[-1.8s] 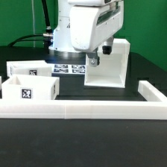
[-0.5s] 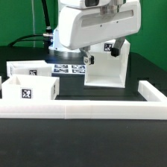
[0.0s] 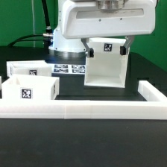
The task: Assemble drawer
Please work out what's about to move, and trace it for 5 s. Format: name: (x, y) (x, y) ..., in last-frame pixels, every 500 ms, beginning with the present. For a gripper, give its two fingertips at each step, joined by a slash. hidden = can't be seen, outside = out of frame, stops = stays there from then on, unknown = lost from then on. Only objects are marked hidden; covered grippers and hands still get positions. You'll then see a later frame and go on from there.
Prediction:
white drawer housing: (107, 63) (107, 63) (107, 63) (107, 63) (107, 63) (107, 63) (105, 62) (104, 63) (103, 68) (106, 73) (110, 74)
gripper: (93, 58)/(120, 55) (101, 39)/(127, 38) (102, 33)/(128, 32) (106, 36)/(130, 36) (114, 45)/(137, 46) (120, 47)/(130, 47) (124, 47)/(126, 47) (122, 47)/(123, 47) (122, 52)/(123, 52) (128, 56)/(129, 56) (132, 57)/(134, 57)

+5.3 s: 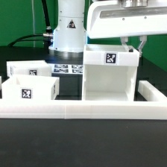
white drawer housing: (110, 74) (110, 73) (115, 72) (120, 72) (128, 73) (132, 75) (135, 77) stops
gripper: (133, 57)/(135, 56) (136, 57)/(138, 57) (138, 56)/(140, 56) (139, 55)/(140, 55) (140, 56)/(141, 56) (144, 57)/(145, 57) (147, 61)/(148, 61) (142, 61)/(156, 61) (131, 45)/(156, 39) (127, 42)/(156, 36) (113, 40)/(145, 33)

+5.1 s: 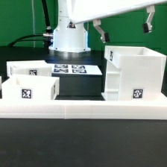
white drawer tray with knob: (31, 89) (31, 89) (31, 89) (31, 89) (31, 89) (31, 89) (31, 89) (31, 89) (27, 89) (26, 82) (25, 73)
gripper: (111, 40)/(144, 33) (54, 46)/(85, 42) (51, 48)/(82, 43) (35, 62)/(65, 62) (35, 63)/(66, 62) (28, 81)/(57, 81) (33, 87)/(61, 88) (37, 91)/(61, 91) (48, 91)/(51, 91) (49, 88)/(51, 88) (48, 75)/(50, 75)

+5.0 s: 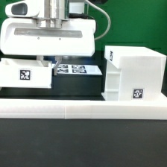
white drawer tray with knob: (25, 73) (32, 76) (39, 78) (51, 82) (55, 83) (62, 86) (67, 88) (69, 89) (71, 90) (74, 90) (76, 90)
gripper: (48, 75)/(50, 75) (51, 76)/(53, 76) (48, 77)/(49, 77) (50, 78)/(50, 78) (50, 79)/(50, 79) (61, 81)/(61, 81) (53, 81)/(53, 80) (59, 84)/(59, 83) (60, 85)/(60, 85) (69, 85)/(69, 85) (64, 85)/(63, 85)

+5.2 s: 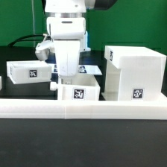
white drawer tray with knob: (78, 90) (83, 91) (89, 91) (93, 91) (92, 92) (90, 92) (90, 92) (92, 92) (95, 92) stops
gripper: (66, 85)/(66, 85) (66, 86)/(66, 85) (79, 86)/(79, 86) (80, 87)/(79, 86) (79, 87)/(79, 86) (76, 88)/(76, 87) (78, 88)/(77, 87) (79, 88)/(79, 88) (83, 88)/(83, 88) stops

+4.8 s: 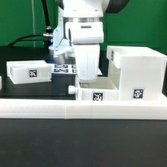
white drawer tray with knob: (96, 93) (94, 93) (97, 93) (96, 93) (97, 93) (98, 93) (102, 93) (103, 94) (104, 94) stops
gripper: (83, 88)/(83, 88) (82, 88)/(82, 87) (83, 88)/(83, 87) (83, 88)/(83, 88) (84, 88)/(83, 88) (84, 89)/(83, 88) (85, 89)/(85, 89) (90, 90)/(90, 89) (91, 92)/(87, 87) (96, 91)/(91, 82) (90, 76)/(85, 66)

